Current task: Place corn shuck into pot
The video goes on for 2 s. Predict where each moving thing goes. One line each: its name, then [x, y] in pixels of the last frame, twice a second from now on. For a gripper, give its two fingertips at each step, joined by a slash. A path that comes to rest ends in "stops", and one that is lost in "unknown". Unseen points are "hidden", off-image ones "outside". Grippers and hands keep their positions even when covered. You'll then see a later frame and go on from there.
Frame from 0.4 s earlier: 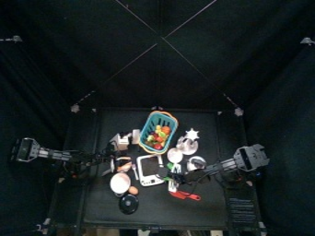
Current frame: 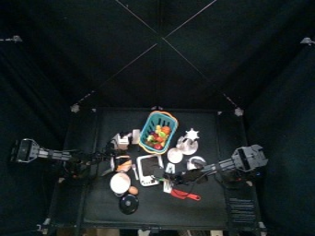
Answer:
green corn shuck: [161, 180] [133, 182] [125, 182] [122, 183] [121, 185]
robot's left gripper: [130, 152]/[131, 160] [126, 146]/[128, 154] stops
robot's right gripper: [157, 183]/[159, 174] [133, 187]/[133, 179] [121, 188]/[122, 180] [121, 187]/[122, 177] [122, 186]/[124, 175]

